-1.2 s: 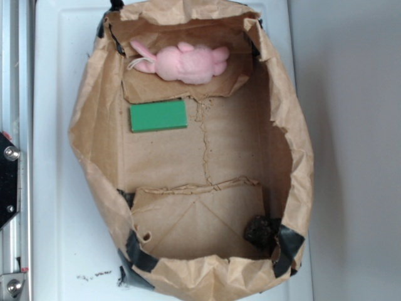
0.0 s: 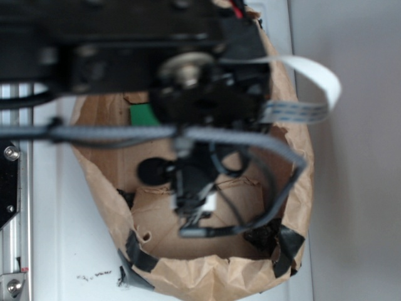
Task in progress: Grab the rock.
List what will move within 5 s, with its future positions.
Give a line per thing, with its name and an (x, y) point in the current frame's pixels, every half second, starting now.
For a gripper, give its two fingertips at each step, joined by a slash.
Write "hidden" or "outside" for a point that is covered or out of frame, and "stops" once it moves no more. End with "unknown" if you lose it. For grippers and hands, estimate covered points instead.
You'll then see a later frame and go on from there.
black robot gripper: (177, 133)/(233, 135) (180, 131)/(234, 137) (183, 129)/(236, 138) (172, 133)/(223, 146) (161, 138)/(211, 154) (173, 159)/(222, 169) (199, 191)/(251, 188) (215, 205)/(266, 203) (222, 215)/(272, 217) (231, 224)/(278, 230) (240, 231)/(281, 238)

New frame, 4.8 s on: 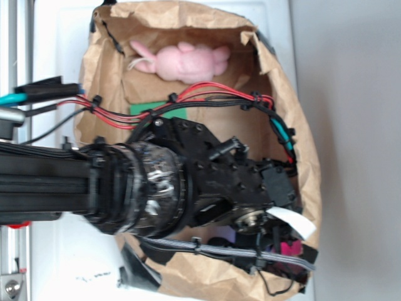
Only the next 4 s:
black robot gripper: (237, 228)/(281, 237) (244, 233)/(280, 238) (246, 233)/(277, 237) (235, 199)/(267, 201) (224, 165)/(257, 166) (213, 131)/(247, 130) (199, 124)/(235, 122) (188, 133)/(225, 131) (179, 148)/(217, 147)

